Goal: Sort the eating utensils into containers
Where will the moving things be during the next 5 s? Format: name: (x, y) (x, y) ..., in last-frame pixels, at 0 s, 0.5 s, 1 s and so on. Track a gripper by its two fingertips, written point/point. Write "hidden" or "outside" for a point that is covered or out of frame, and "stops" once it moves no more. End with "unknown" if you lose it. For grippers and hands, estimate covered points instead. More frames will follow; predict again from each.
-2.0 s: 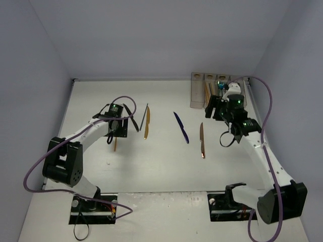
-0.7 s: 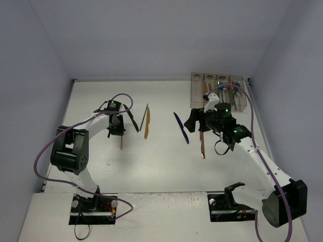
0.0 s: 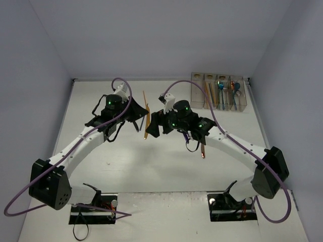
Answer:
orange chopstick: (146, 108) (150, 108) (151, 105) (185, 88) hidden (211, 94) stops
dark blue-grey chopstick: (144, 117) (144, 117) (144, 117) (144, 117) (144, 117) (144, 117) (144, 117) (144, 117) (144, 117) (144, 116) (155, 98)
robot's left gripper: (147, 112)/(148, 111) (150, 112)/(151, 111) (143, 115)/(153, 111) (116, 115)/(132, 115) (113, 125)/(131, 127) (117, 125)/(134, 128) (133, 115)/(142, 118) (140, 120)/(146, 122) (142, 118)/(145, 119) (144, 117)/(145, 117) (155, 101)/(156, 100)
robot's right gripper: (147, 130)/(158, 123) (148, 126)/(155, 123) (154, 121)/(155, 121) (191, 98)/(193, 98) (209, 94)/(211, 94) (207, 93)/(216, 94) (204, 92)/(215, 92) (195, 122)/(206, 123) (194, 123)/(206, 123) (192, 124)/(203, 124) (172, 124)/(185, 122)

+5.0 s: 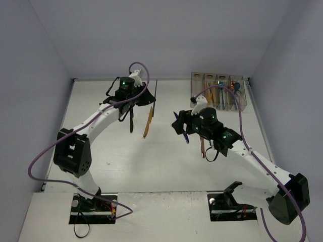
dark blue-grey chopstick: (155, 98) (164, 100) (167, 100) (174, 99) (192, 89) (211, 78) hidden (206, 95) stops
robot's left gripper: (155, 101)/(156, 100) (167, 105)/(168, 104) (171, 105)/(172, 105) (163, 108)/(172, 106) (116, 103)/(135, 101) (94, 116)/(114, 114) (96, 117)/(116, 116) stops
robot's right gripper: (172, 124)/(185, 122) (162, 123)/(174, 120) (164, 117)/(171, 116) (171, 115)/(173, 114) (195, 99)/(197, 99) (209, 92)/(210, 92) (206, 99)/(211, 99) (206, 93)/(220, 94) (194, 132)/(212, 133) (198, 140)/(208, 141) (199, 143)/(207, 144)

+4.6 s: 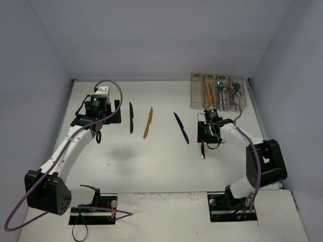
copper knife: (202, 141) (202, 140) (201, 138) (196, 109) (197, 81) (199, 83) (197, 88) (194, 93) stops
robot's right gripper: (198, 141)/(207, 142) (200, 143)/(206, 144) (200, 141)/(203, 141) (194, 109)/(197, 109) (197, 83)/(199, 83) (197, 87)/(199, 87) (196, 94)/(200, 94) (193, 94)/(205, 93) (177, 125)/(190, 121) (176, 136)/(187, 133) (176, 131)/(181, 130)

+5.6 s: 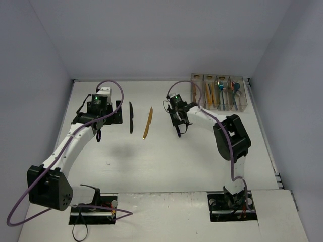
blue knife: (174, 120) (184, 111) (195, 101) (200, 96) stops
black knife: (131, 117) (131, 117) (131, 117) (131, 117) (131, 117) (131, 117) (130, 117) (131, 115) (142, 104) (156, 99) (161, 100)
robot's left gripper: (100, 119)/(120, 118) (100, 119)/(120, 118) (100, 119)/(120, 118) (109, 119)/(128, 120) (123, 119)/(136, 120) (126, 121)/(134, 120) (126, 121)/(133, 121) (129, 118)/(132, 118) (139, 110)/(141, 109) (158, 103)/(160, 102) (161, 104)/(163, 103)
robot's right gripper: (175, 123)/(177, 122) (197, 80)/(199, 80) (194, 95)/(198, 95) (198, 85)/(209, 85) (205, 103)/(217, 104) (202, 113)/(214, 114) (202, 117)/(214, 118) (199, 119)/(211, 120) (173, 119)/(186, 117) (158, 116)/(170, 113) (159, 113)/(166, 112)

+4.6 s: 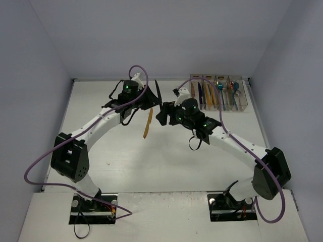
black knife: (159, 99) (162, 100) (174, 95) (188, 89) (197, 88) (197, 95) stops
robot's left gripper: (159, 103)/(161, 102) (162, 104)/(164, 103) (153, 108)/(164, 105) (121, 101)/(137, 100) (112, 124)/(129, 124) (114, 125)/(130, 126) (130, 121)/(145, 122) (139, 124)/(150, 125) (142, 124)/(149, 125) (146, 122)/(149, 123) (147, 125)/(150, 125)
robot's right gripper: (157, 116)/(169, 113) (160, 113)/(165, 112) (164, 113)/(166, 112) (191, 101)/(193, 101) (197, 97)/(199, 96) (195, 97)/(201, 97) (202, 87)/(213, 87) (198, 112)/(210, 113) (197, 115)/(209, 116) (197, 119)/(209, 119) (192, 120)/(203, 120)

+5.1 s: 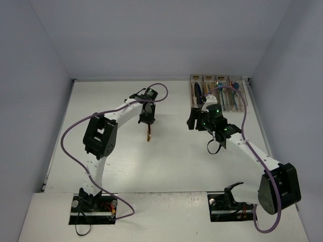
gold knife: (149, 124) (146, 122) (146, 122) (146, 122) (144, 123) (144, 123) (144, 123) (145, 122) (149, 118) (157, 112) (161, 114)
robot's left gripper: (149, 124)/(151, 124) (154, 118)/(155, 118) (141, 124)/(152, 123) (141, 125)/(150, 123) (141, 125)/(145, 124) (143, 122)/(147, 123) (142, 125)/(146, 126) (143, 125)/(146, 125) (146, 125)/(149, 124) (157, 114)/(159, 113) (161, 118)/(163, 117)
robot's right gripper: (188, 122)/(199, 121) (172, 125)/(183, 123) (172, 127)/(184, 125) (174, 130)/(186, 127) (175, 130)/(187, 127) (175, 130)/(187, 127) (175, 129)/(187, 127) (175, 129)/(187, 127) (165, 132)/(178, 128) (155, 129)/(168, 124) (157, 124)/(163, 122)

